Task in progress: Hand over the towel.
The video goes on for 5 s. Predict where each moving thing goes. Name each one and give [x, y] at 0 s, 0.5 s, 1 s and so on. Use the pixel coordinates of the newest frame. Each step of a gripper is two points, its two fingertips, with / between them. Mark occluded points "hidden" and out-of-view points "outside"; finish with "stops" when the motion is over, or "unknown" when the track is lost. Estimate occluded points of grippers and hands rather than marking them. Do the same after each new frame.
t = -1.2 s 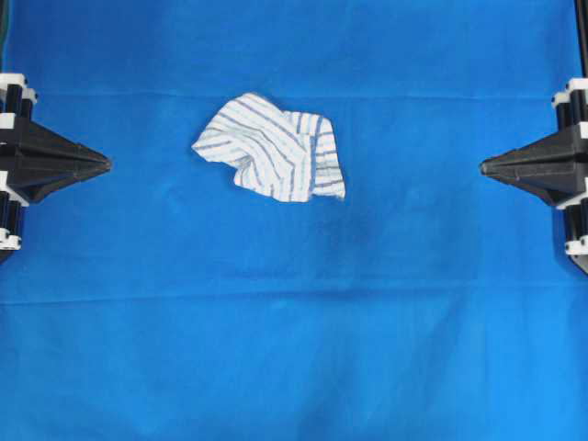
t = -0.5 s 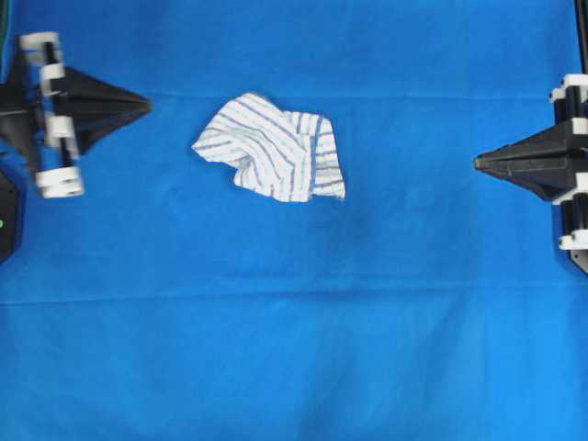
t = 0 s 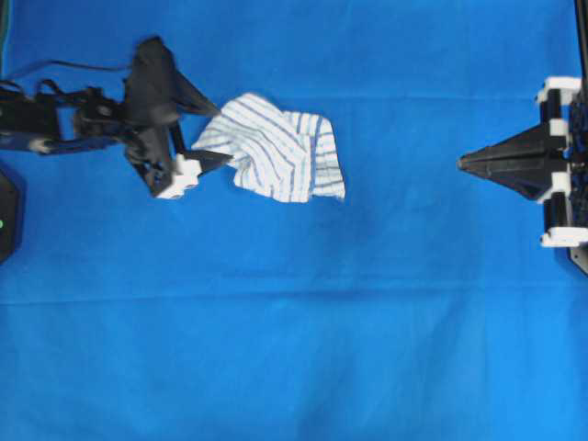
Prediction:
white towel with blue stripes: [273, 149] [274, 149] [277, 148] [265, 162] [257, 186] [259, 186] [253, 185] [234, 182] [224, 185] [239, 193] [279, 194]
robot's left gripper: [221, 102]/[237, 160] [231, 118]/[247, 166] [242, 139]/[243, 143] [238, 110]/[238, 116] [236, 138]/[236, 144] [236, 139]/[236, 145] [236, 139]/[237, 145] [236, 139]/[236, 145] [238, 146]/[238, 152] [237, 119]/[237, 181] [170, 102]/[167, 186]
robot's right gripper: [455, 186]/[454, 165] [445, 191]/[445, 171] [442, 193]/[441, 173] [441, 193]/[440, 173] [437, 193]/[436, 173] [423, 198]/[422, 166] [327, 216]/[327, 141] [232, 215]/[236, 141] [219, 202]/[221, 165] [227, 202]/[228, 175] [327, 198]/[327, 169]

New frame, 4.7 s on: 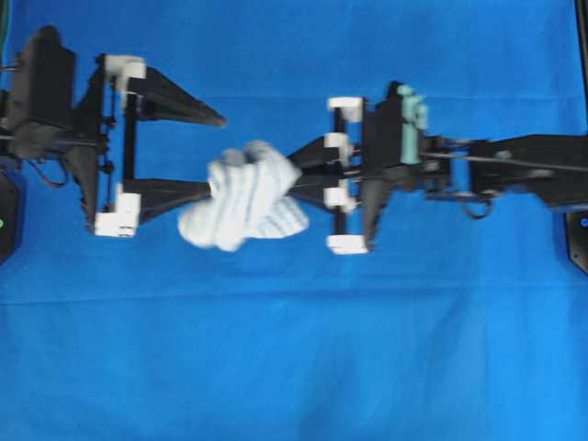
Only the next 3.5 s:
white towel with blue stripes: [246, 198] [298, 191] [350, 185] [321, 181] [312, 190] [312, 190] [317, 185] [317, 185]
robot's left gripper: [220, 108]/[219, 190] [152, 100]/[148, 184] [154, 102]/[150, 186] [154, 101]/[150, 185] [163, 106]/[160, 189] stops
robot's right gripper: [255, 205]/[256, 177] [363, 197]/[362, 167] [361, 192]/[361, 164] [312, 179]/[315, 156] [298, 198]/[301, 178] [300, 209]/[305, 168] [314, 192]/[322, 126] [365, 198]/[367, 120]

